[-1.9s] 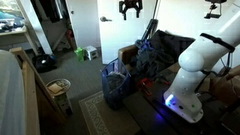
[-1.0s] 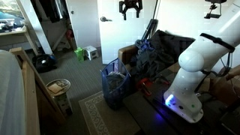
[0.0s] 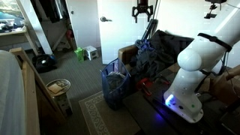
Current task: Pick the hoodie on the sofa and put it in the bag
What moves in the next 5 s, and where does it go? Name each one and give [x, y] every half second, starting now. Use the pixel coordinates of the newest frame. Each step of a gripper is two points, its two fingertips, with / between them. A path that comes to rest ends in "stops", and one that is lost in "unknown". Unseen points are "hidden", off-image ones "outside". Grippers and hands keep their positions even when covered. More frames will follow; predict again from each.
gripper: [148, 22]/[136, 23] [152, 31]/[141, 32] [151, 37]/[140, 37] [150, 37]/[140, 36] [153, 39]/[143, 37] [151, 45]/[143, 43] [153, 47]/[148, 45] [157, 47]/[153, 45] [157, 47]/[153, 45] [158, 51]/[155, 48] [157, 55]/[156, 52]

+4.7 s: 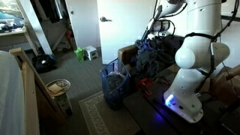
dark grey hoodie: [153, 62] [153, 62] [153, 62] [152, 62] [152, 61] [152, 61] [152, 58] [151, 53] [151, 48] [150, 45] [150, 46]
gripper: [159, 52]/[156, 49] [157, 56]/[156, 53] [156, 56]/[156, 53] [152, 60]/[153, 57] [152, 58]/[152, 57] [154, 50]/[154, 50] [155, 40]/[155, 40] [154, 33]/[154, 33] [153, 20]/[153, 20] [152, 13]/[152, 12] [152, 15]/[152, 14]

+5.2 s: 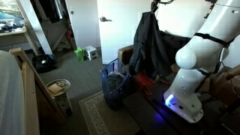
dark grey hoodie: [150, 46] [148, 42] [144, 35] [131, 24] [126, 23] [119, 23] [113, 24] [114, 26] [116, 29] [117, 34] [118, 47]
gripper: [151, 15]/[151, 15] [147, 7]/[147, 7] outside outside outside outside outside outside outside outside [119, 16]/[119, 16]

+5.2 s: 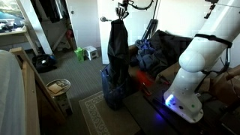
dark grey hoodie: [119, 54] [119, 58] [119, 62] [117, 65] [116, 68] [116, 70] [117, 70] [118, 72] [117, 74] stops
gripper: [120, 22]/[119, 22] [120, 28]/[119, 28] [120, 34]/[119, 34] [119, 35]/[119, 35] [115, 45]/[115, 45] [115, 49]/[115, 49] [120, 48]/[119, 47] [119, 54]/[119, 54] [116, 58]/[115, 58] [111, 58]/[110, 58] [115, 62]/[114, 62]

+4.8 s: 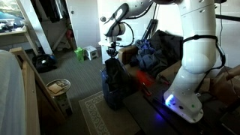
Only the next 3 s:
gripper: [113, 60]/[112, 60] [116, 63]/[116, 63] [120, 65]/[119, 65] [121, 66]/[120, 66] [122, 64]/[117, 64] [121, 59]/[115, 58] [125, 52]/[120, 50]

